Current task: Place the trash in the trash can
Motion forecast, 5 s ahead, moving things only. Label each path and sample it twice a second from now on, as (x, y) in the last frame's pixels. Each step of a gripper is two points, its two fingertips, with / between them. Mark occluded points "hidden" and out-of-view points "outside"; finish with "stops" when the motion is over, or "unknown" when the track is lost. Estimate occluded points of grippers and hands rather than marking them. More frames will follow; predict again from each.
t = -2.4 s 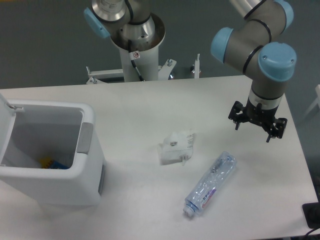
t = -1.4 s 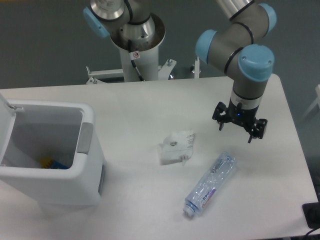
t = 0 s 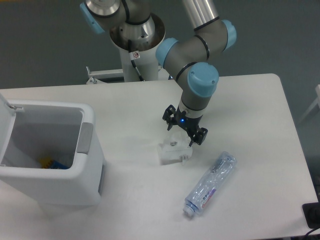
white plastic wrapper: (177, 148) (179, 155) (181, 158) (188, 166) (184, 167) (166, 162) (122, 147) (72, 134) (53, 142) (62, 157) (62, 157)
gripper: (190, 143)/(170, 128) (181, 141)/(181, 141) (189, 145)/(189, 145) (197, 152)/(197, 152) (200, 156)/(200, 156) (179, 148)/(179, 148) (136, 126)/(136, 126) (80, 117)/(80, 117) (59, 118)/(45, 108) (83, 129)/(55, 111) (154, 147)/(118, 132)

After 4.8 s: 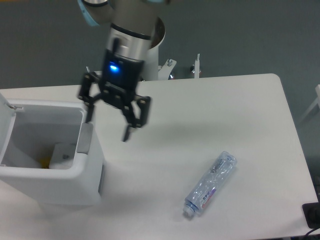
clear plastic bottle: (210, 184) (210, 184) (210, 184) (210, 184) (210, 184) (211, 184) (210, 184) (205, 182) (199, 185) (191, 186) (170, 170)
gripper: (126, 140)/(92, 123) (177, 162)/(141, 148) (198, 179)/(168, 166) (210, 189)/(182, 177) (209, 200)/(182, 188) (213, 204)/(186, 192) (209, 208)/(184, 195) (200, 204)/(190, 199) (200, 202)/(190, 197) (197, 201)/(184, 196) (173, 186)/(158, 180)

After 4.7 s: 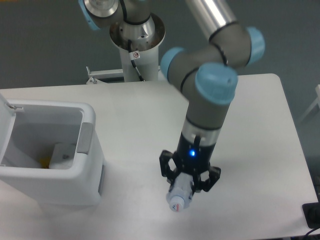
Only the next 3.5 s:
clear plastic bottle: (185, 181) (162, 165) (113, 148) (80, 150) (48, 152) (37, 154) (44, 156) (51, 158)
gripper: (189, 196)/(176, 192) (165, 183)/(149, 175) (110, 165)/(93, 154) (38, 133)/(23, 119) (24, 148)/(6, 129) (34, 158)/(3, 124) (89, 166)/(54, 135) (202, 162)/(166, 143)

